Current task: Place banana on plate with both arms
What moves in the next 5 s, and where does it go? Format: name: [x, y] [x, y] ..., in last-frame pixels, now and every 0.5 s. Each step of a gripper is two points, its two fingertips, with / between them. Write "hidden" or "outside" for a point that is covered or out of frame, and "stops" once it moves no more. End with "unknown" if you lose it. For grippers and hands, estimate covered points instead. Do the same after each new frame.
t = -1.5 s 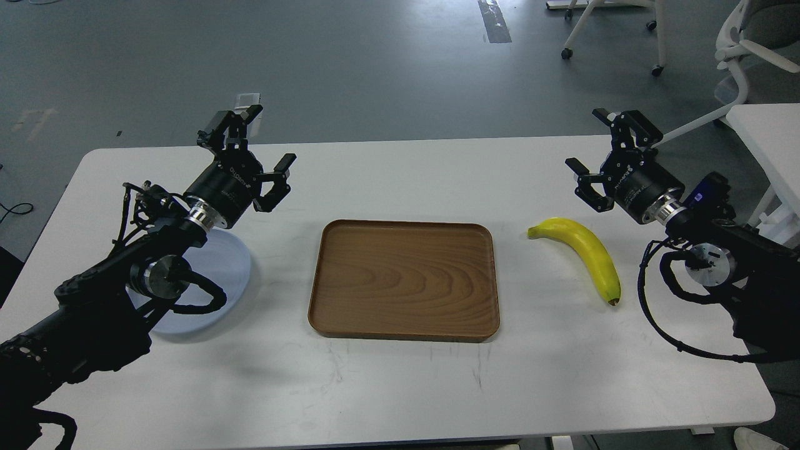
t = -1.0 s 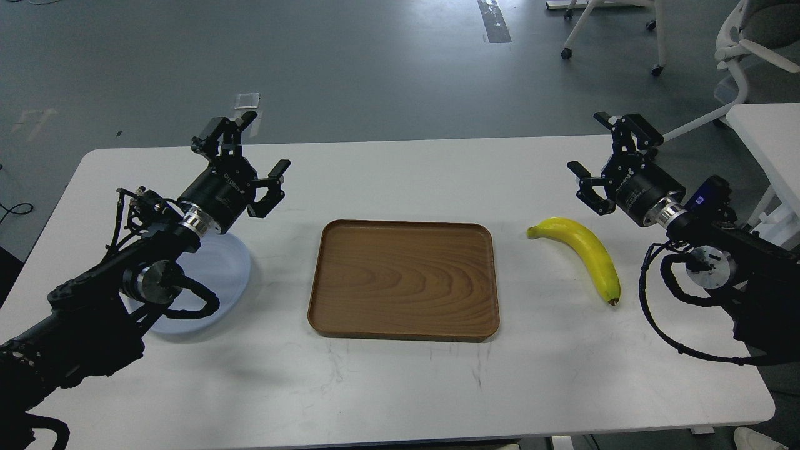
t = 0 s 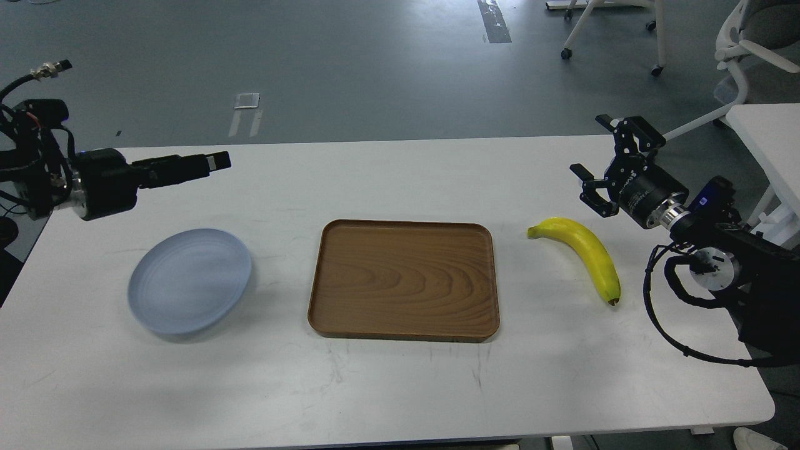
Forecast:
light blue plate: [190, 281] [190, 281] [190, 281] [190, 281] [190, 281] [199, 265] [307, 245] [392, 246] [409, 267] [415, 273] [416, 274]
robot's left gripper: [236, 151]/[206, 158] [156, 244]/[113, 237] [154, 271]/[113, 270] [154, 276]/[123, 278] [144, 277]/[144, 277] [151, 251]/[151, 251] [258, 189]/[258, 189] [362, 207]/[362, 207] [374, 233]/[374, 233] [389, 241]/[366, 231] [399, 166]/[364, 169]
robot's right gripper: [604, 116]/[577, 161] [600, 117]/[574, 162] [602, 117]/[576, 162] [602, 119]/[576, 164] [599, 121]/[574, 166] [599, 122]/[573, 167] [603, 117]/[578, 163] [612, 112]/[586, 158] [622, 110]/[596, 157] stops

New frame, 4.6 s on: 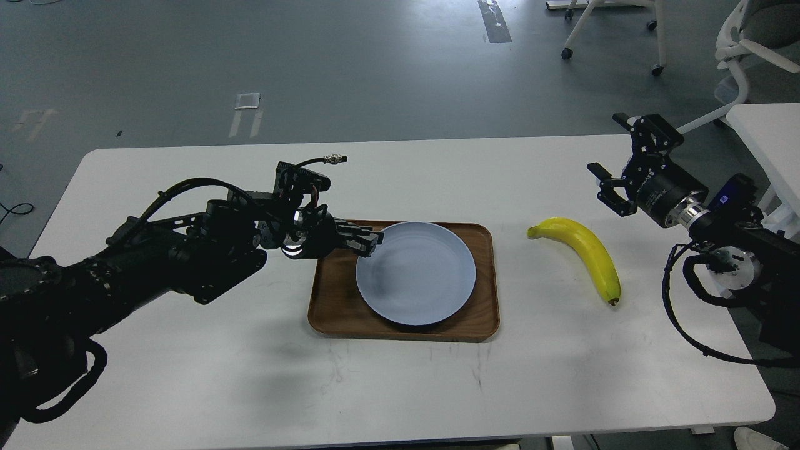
yellow banana: [586, 251] [586, 251] [586, 251] [586, 251] [586, 251] [583, 251] [579, 240] [522, 210] [451, 227] [420, 259] [420, 262]
robot's left gripper: [393, 244]/[359, 228] [387, 111]/[360, 134] [250, 62]/[283, 111] [273, 85]/[305, 133] [276, 85]/[307, 134] [277, 86]/[307, 135] [277, 87]/[307, 135] [275, 83]/[306, 132] [263, 76]/[295, 125] stops
robot's right gripper: [622, 113]/[596, 159] [629, 109]/[602, 155] [598, 123]/[583, 169] [607, 154]/[632, 181] [579, 243]/[618, 245] [572, 256]/[601, 254] [588, 251]/[591, 251] [547, 195]/[550, 195] [432, 236]/[437, 234] [423, 267]/[440, 257] [417, 260]/[453, 244]

